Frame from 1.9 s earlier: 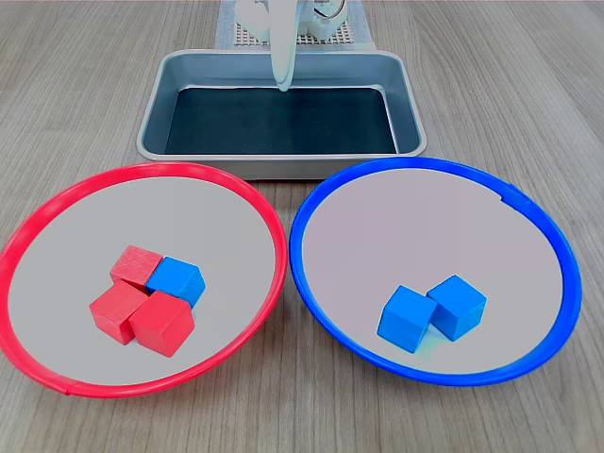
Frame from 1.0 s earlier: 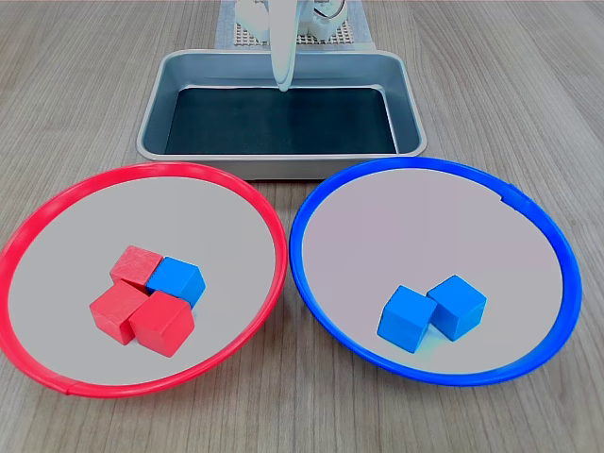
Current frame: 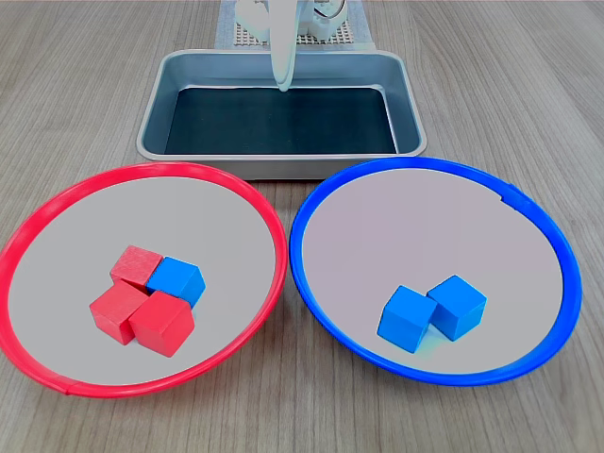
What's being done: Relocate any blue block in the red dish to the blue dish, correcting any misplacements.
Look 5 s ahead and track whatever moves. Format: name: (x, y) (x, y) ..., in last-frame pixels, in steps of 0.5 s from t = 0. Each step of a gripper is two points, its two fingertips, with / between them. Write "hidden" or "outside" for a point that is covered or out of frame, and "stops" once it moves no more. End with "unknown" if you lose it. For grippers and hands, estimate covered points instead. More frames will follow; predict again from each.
white robot gripper: (281, 82)/(284, 90) (285, 63)/(287, 72) (288, 44)/(290, 54) outside (213, 103)/(227, 109) (169, 183)/(186, 182) (123, 236)/(174, 223) (141, 249)/(191, 234) (143, 268)/(197, 248) (138, 290)/(196, 264) (158, 289)/(212, 269)

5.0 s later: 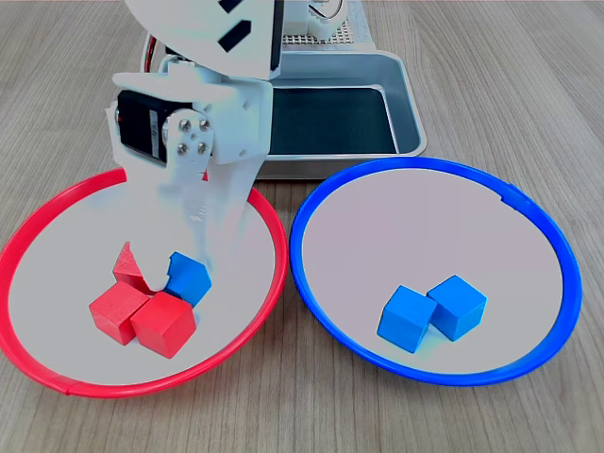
blue cube: (184, 279) (181, 281) (183, 279) (188, 277) (192, 274) (190, 273) (184, 275) (189, 266) (204, 207) (302, 180) (384, 203)
red cube: (139, 268) (139, 269) (140, 268) (141, 266) (142, 263) (136, 257) (129, 249) stops
white robot gripper: (158, 289)/(212, 269) (143, 289)/(204, 266) (143, 290)/(204, 266) (152, 290)/(210, 268) (161, 290)/(216, 270) (156, 287)/(214, 270) (149, 288)/(211, 276) (160, 286)/(215, 274) (172, 236)/(229, 225) (286, 211)/(315, 194) (387, 235)/(386, 210)

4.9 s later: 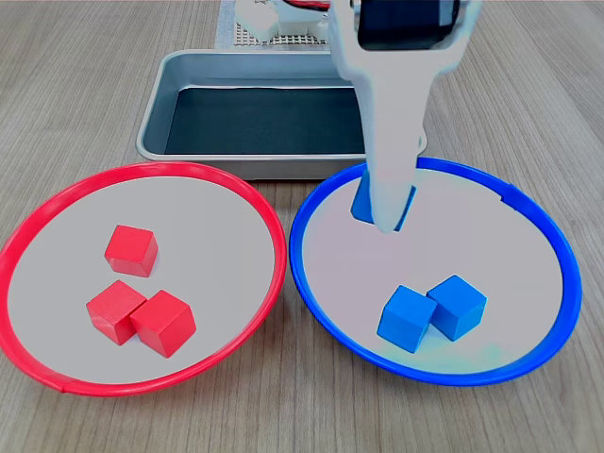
blue cube: (383, 200) (385, 217) (394, 255) (401, 270) stops
white robot gripper: (386, 231)/(385, 207) (389, 248)/(388, 225) (396, 285)/(397, 259) (399, 296)/(399, 262) (371, 196)/(368, 174) (323, 91)/(323, 93) (292, 60)/(295, 71) (287, 75)/(291, 83) (288, 82)/(292, 89) stops

